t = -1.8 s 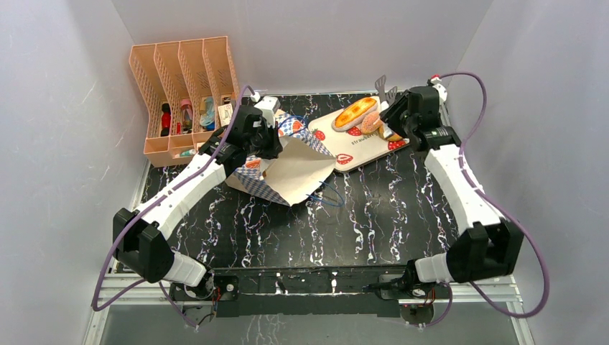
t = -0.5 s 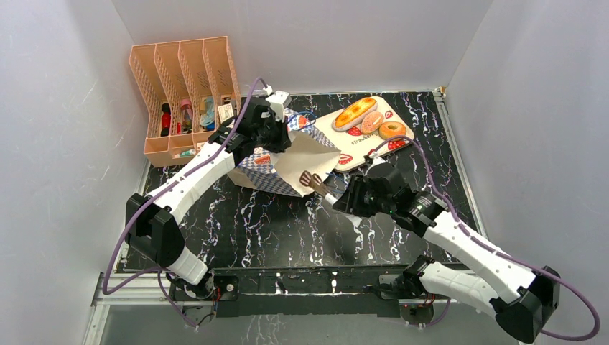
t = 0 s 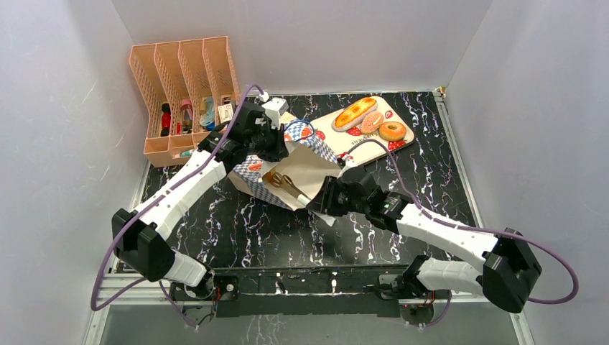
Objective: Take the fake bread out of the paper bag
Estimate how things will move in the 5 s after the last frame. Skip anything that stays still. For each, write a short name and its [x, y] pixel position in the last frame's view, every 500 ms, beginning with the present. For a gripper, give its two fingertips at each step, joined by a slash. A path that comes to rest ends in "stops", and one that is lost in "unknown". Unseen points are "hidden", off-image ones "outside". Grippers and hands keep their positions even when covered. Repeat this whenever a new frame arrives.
white-handled metal tongs: [302, 198] [299, 192] [296, 186] [301, 187] [310, 191] [313, 192] [316, 193] [315, 195] [314, 197] stops
brown bread slice: [267, 172] hidden hidden [285, 162] [290, 164] stops
robot's right gripper: [308, 207]/[313, 208] [297, 201]/[303, 201] [291, 192]/[297, 191] [300, 192]/[307, 191] [309, 203]/[317, 202] [309, 207]/[317, 207] [315, 200]/[321, 202] [312, 202]/[318, 205] [311, 204]/[316, 208] stops

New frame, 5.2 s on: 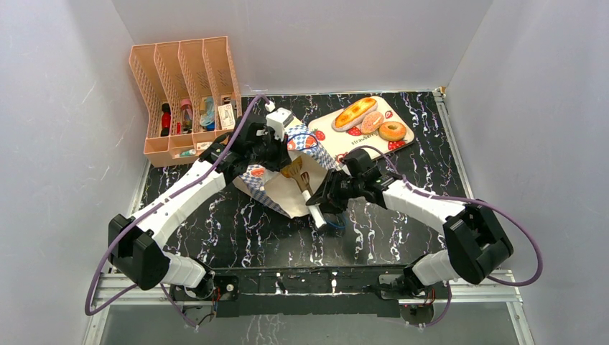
white-handled metal tongs: [309, 197] [302, 188] [299, 185] [302, 186] [304, 190] [303, 196] [300, 199] [298, 197] [295, 196] [292, 196] [288, 195]
robot's right gripper: [308, 204]/[313, 209] [300, 200]/[305, 204] [296, 193]/[301, 197] [295, 191]/[299, 195] [299, 188]/[302, 192] [302, 197]/[305, 201] [301, 204]/[305, 208] [297, 204]/[300, 208] [296, 204]/[300, 208] [294, 204]/[298, 209] [288, 202]/[293, 207]

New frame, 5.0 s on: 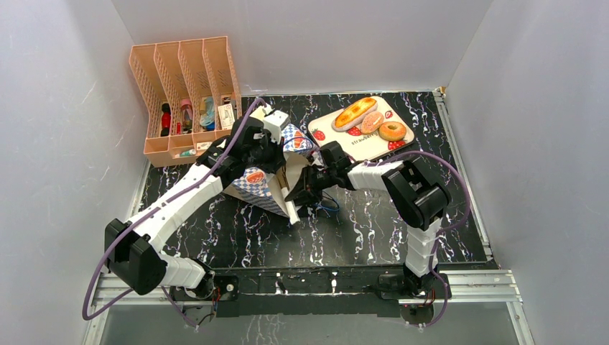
checkered paper bag: [272, 167] [272, 166] [274, 165] [274, 163] [273, 160] [273, 158] [274, 156] [272, 155] [270, 154] [271, 157] [272, 161]
white-handled metal tongs: [287, 195] [288, 191] [293, 193] [296, 197] [298, 198] [303, 200] [312, 204] [326, 211] [340, 214] [347, 202] [351, 186]
brown bread slice: [279, 166] [280, 164] [282, 163] [285, 163] [286, 161] [288, 159] [295, 158] [307, 160] [326, 159] [343, 149] [357, 137]
robot's left gripper: [287, 162]/[287, 162] [287, 157]/[287, 157] [291, 156]/[291, 156] [290, 153]/[290, 153] [290, 153]/[290, 153] [290, 150]/[290, 150] [287, 148]/[287, 148] [283, 145]/[283, 145] [275, 146]/[275, 146] [271, 150]/[271, 150] [266, 148]/[266, 148]
robot's right gripper: [287, 202]/[288, 203] [287, 198]/[289, 200] [292, 201]/[293, 202] [295, 204]/[296, 205] [297, 204]/[299, 206] [303, 205]/[304, 206] [317, 222]/[319, 223] [332, 226]/[333, 227] [344, 230]/[346, 231] [347, 215]/[349, 217] [345, 184]/[346, 186]

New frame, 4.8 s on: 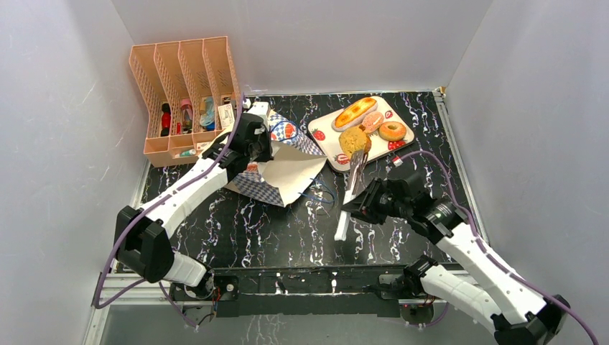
white-handled metal tongs: [351, 194] [354, 173] [359, 162] [359, 165] [359, 170] [357, 173] [356, 175] [356, 180] [355, 187] [347, 197] [315, 207]
brown bread slice: [355, 142] [364, 129] [373, 123] [371, 125] [370, 131] stops
robot's left gripper: [270, 149]/[270, 149] [265, 149]/[265, 149] [263, 152]/[263, 152] [260, 154]/[260, 154] [259, 155]/[259, 155] [259, 155]/[259, 155] [259, 155]/[259, 155] [259, 154]/[259, 154] [261, 154]/[261, 154] [262, 154]/[262, 154] [267, 152]/[267, 152]
robot's right gripper: [344, 209]/[346, 211] [348, 176]/[349, 178] [350, 171]/[351, 173] [349, 171]/[350, 173] [354, 173]/[356, 176] [351, 178]/[355, 185] [353, 179]/[357, 185] [357, 182]/[360, 187] [359, 185]/[362, 189] [354, 202]/[358, 205] [349, 203]/[353, 206]

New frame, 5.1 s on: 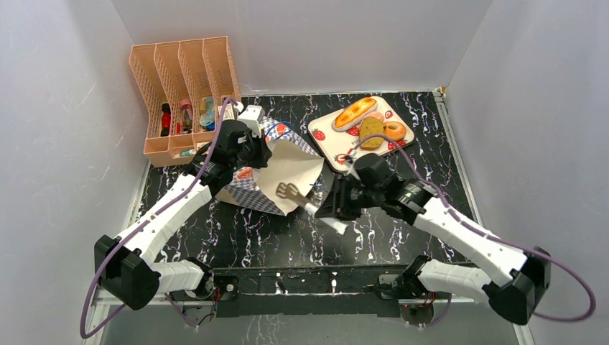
checkered paper bag: [268, 167] [271, 175] [272, 180] [268, 180] [263, 180] [256, 182] [257, 181] [262, 179] [266, 178] [267, 178] [274, 174]
white-handled metal tongs: [310, 209] [297, 209] [290, 216] [283, 213] [277, 210] [269, 207] [270, 210] [283, 204] [294, 201] [302, 199] [296, 204]
robot's left gripper: [271, 153]/[271, 153] [271, 162]/[271, 162] [271, 169]/[271, 169] [270, 172]/[270, 172] [269, 173]/[269, 173] [269, 173]/[269, 173] [271, 169]/[271, 169] [272, 167]/[272, 167] [273, 168]/[273, 168] [277, 163]/[277, 163] [287, 158]/[287, 158]
robot's right gripper: [317, 215]/[322, 216] [301, 217]/[306, 218] [295, 224]/[298, 226] [283, 216]/[288, 218] [276, 213]/[281, 215] [266, 211]/[270, 213] [268, 213]/[272, 214] [287, 206]/[292, 207] [301, 207]/[306, 208] [307, 213]/[311, 213] [294, 214]/[299, 215]

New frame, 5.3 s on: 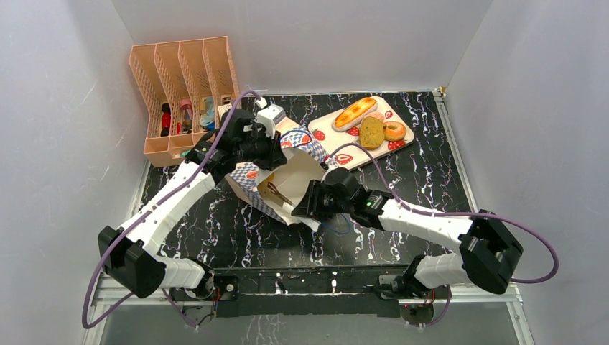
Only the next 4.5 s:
white-handled metal tongs: [291, 207] [286, 206] [281, 205] [276, 203] [283, 204] [295, 206] [295, 208] [289, 209] [284, 211] [281, 212]
robot's left gripper: [287, 161]/[287, 161] [286, 180]/[286, 180] [286, 178]/[286, 178] [286, 178]/[286, 178] [284, 178]/[284, 178] [281, 175]/[281, 175] [281, 171]/[281, 171] [282, 174]/[282, 174] stops
robot's right gripper: [293, 214]/[297, 215] [292, 212]/[296, 212] [287, 212]/[292, 212] [280, 209]/[285, 209] [272, 205]/[277, 206] [284, 204]/[287, 204] [301, 213]/[304, 213] [291, 220]/[294, 220] [282, 218]/[286, 218] [279, 215]/[285, 215]

